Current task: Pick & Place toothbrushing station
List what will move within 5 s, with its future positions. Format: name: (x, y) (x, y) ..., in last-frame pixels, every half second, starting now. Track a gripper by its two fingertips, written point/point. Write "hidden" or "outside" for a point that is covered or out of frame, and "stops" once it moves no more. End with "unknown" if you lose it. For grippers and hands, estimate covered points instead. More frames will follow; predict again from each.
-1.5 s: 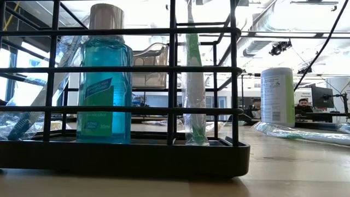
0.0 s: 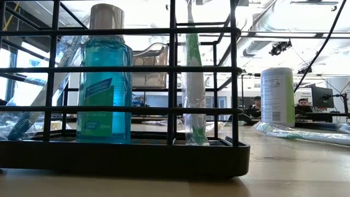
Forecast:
wrapped purple toothbrush: hidden hidden hidden (204, 65) (195, 70) stops

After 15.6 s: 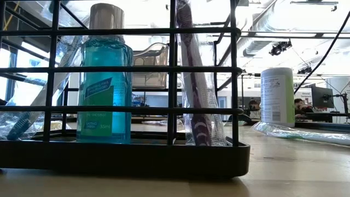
wrapped blue toothbrush: (72, 4) (70, 14) (69, 29) (66, 34) (63, 37) (59, 39) (61, 39) (61, 38) (63, 37) (68, 40) (73, 44)
left gripper: outside outside outside outside outside (124, 9)/(118, 11) (129, 4)/(122, 7) outside outside outside outside

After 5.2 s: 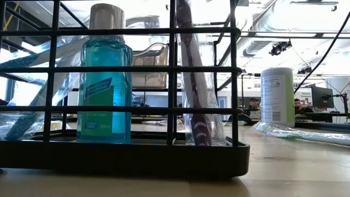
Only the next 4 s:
wrapped blue toothbrush: (75, 46) (75, 46) (75, 46) (75, 46) (75, 46) (77, 44) (78, 42) (83, 38) (93, 30)
left gripper: outside outside outside outside (135, 18)/(158, 14) (138, 20)/(152, 19) (141, 22)/(148, 21) (142, 22)/(148, 21) outside

